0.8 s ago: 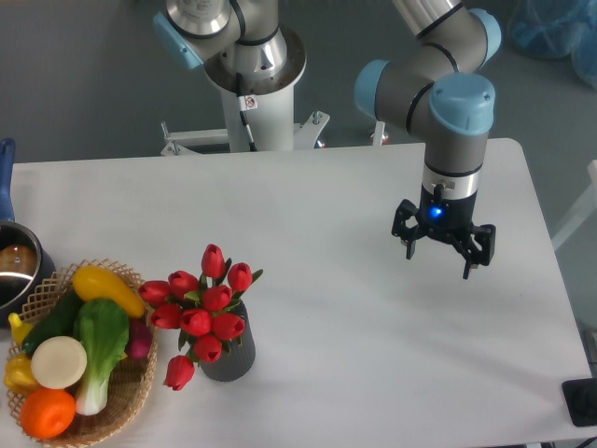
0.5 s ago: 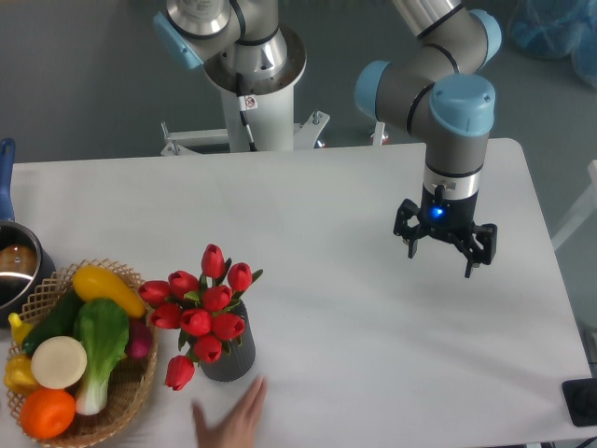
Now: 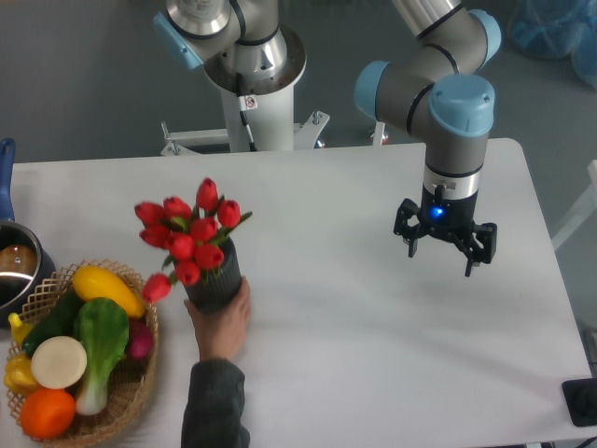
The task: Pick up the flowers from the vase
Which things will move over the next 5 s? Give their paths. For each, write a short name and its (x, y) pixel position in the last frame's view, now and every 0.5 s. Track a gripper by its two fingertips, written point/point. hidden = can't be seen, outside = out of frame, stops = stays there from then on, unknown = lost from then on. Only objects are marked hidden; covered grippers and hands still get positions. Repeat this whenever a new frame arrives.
red tulip bouquet: (189, 240) (189, 235) (189, 230) (188, 227) (188, 227) (188, 227) (188, 227) (184, 228) (192, 223) (202, 206) (222, 177)
gripper: (466, 271)/(414, 254) (450, 264)/(400, 247) (393, 251)/(345, 230) (335, 242)/(289, 217) (267, 230)/(226, 200) (239, 224)/(199, 193) (228, 247)/(188, 210) (195, 245)/(186, 235) (199, 239)/(199, 239) (202, 221)/(202, 221) (220, 198)/(220, 198)

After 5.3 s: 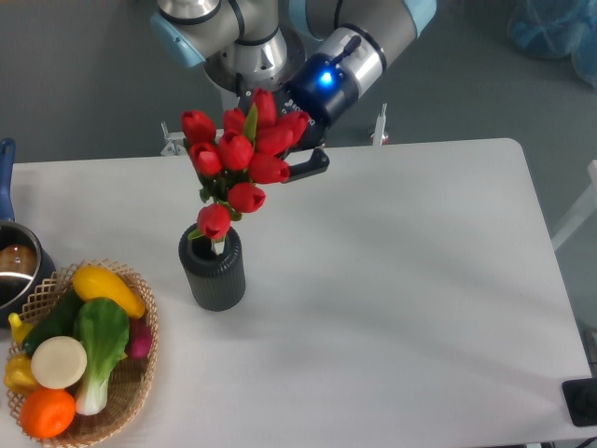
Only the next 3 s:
red tulip bouquet: (238, 161) (249, 151) (264, 135) (326, 151) (388, 207) (434, 243) (451, 258)
gripper: (235, 184)/(235, 184) (243, 177)/(243, 177) (257, 161)/(257, 161) (329, 178)/(329, 178) (404, 222)/(398, 220) (449, 246)/(445, 245) (473, 251)/(468, 250)

